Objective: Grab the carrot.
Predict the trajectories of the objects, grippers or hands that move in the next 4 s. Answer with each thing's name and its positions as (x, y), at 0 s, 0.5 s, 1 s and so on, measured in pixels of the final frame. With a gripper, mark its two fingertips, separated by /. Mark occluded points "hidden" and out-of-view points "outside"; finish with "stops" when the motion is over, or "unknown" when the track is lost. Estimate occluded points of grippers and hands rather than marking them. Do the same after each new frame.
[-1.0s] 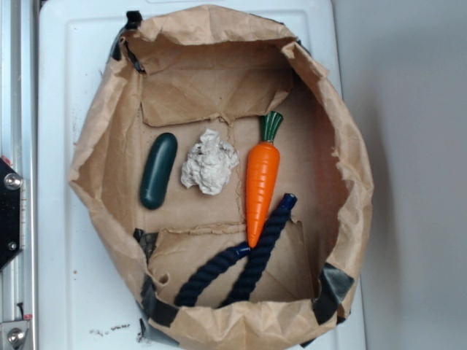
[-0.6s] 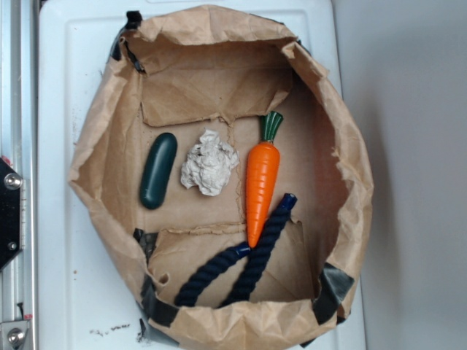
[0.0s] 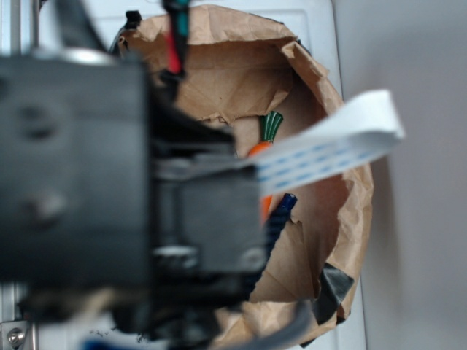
orange toy carrot: (263, 176) hidden (263, 176) (263, 176) (263, 176) (263, 176) (268, 177) (272, 180) (258, 187)
black robot gripper: (77, 197)/(175, 201) (168, 162)/(251, 162) (219, 160)/(293, 162) (221, 161)/(295, 163) (228, 166)/(296, 170) (237, 171)/(297, 177) (246, 176)/(294, 184) (255, 180)/(289, 187) (241, 184)/(276, 190)

